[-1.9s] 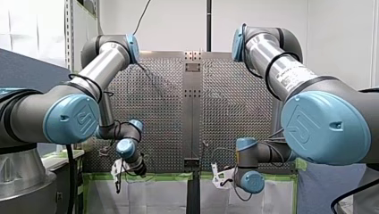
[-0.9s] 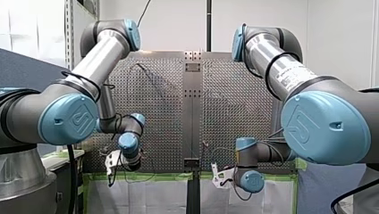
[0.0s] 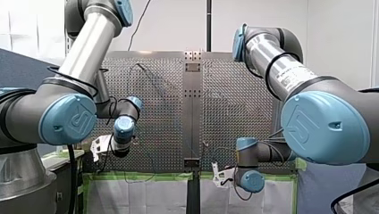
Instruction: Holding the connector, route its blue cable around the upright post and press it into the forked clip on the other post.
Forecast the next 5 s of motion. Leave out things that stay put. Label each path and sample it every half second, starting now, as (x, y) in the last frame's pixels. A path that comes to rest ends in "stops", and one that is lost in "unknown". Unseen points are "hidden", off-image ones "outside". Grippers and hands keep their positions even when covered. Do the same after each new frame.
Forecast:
robot's left gripper: (122, 154) (126, 135) (127, 110) (124, 98) (120, 87) (119, 64) (120, 36) (132, 40) (137, 48) (136, 52) (136, 57)

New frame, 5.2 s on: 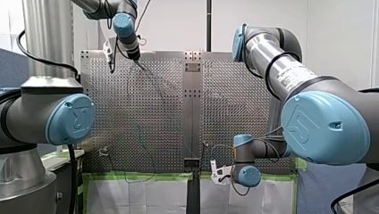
thin blue cable: (153, 130) (153, 130) (152, 130) (152, 129) (152, 129) (150, 128) (149, 125) (149, 121) (150, 119) (150, 121) (151, 124)
robot's left gripper: (135, 58) (133, 58) (126, 60) (128, 66) (131, 66) (123, 67) (124, 62) (125, 51) (129, 47) (128, 54) (130, 62)

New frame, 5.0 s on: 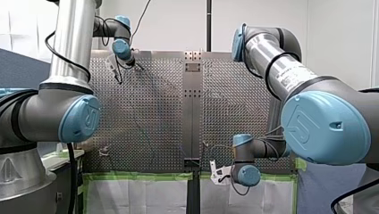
robot's left gripper: (130, 62) (129, 66) (132, 69) (130, 73) (134, 75) (132, 77) (132, 74) (131, 69) (123, 59) (119, 46) (135, 53)

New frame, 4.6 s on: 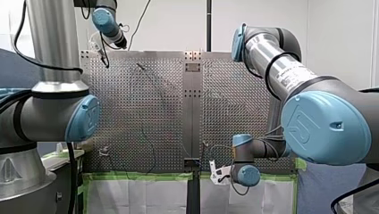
robot's left gripper: (121, 44) (139, 55) (143, 52) (137, 57) (133, 57) (130, 57) (130, 57) (143, 54) (155, 58) (166, 68) (157, 69)

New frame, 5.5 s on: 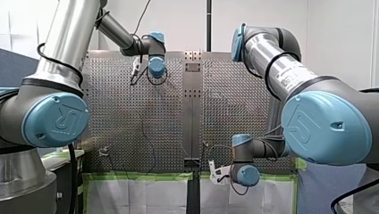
robot's left gripper: (158, 73) (158, 75) (159, 76) (155, 78) (154, 80) (156, 88) (158, 97) (159, 106) (163, 118) (165, 126) (167, 138)

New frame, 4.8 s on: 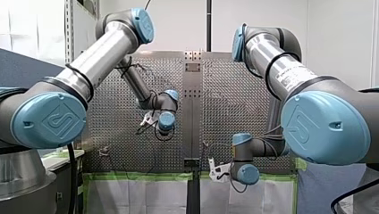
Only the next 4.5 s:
robot's left gripper: (165, 131) (172, 142) (177, 149) (181, 155) (186, 156) stops
robot's right gripper: (224, 168) (222, 165) (223, 162) (225, 159) stops

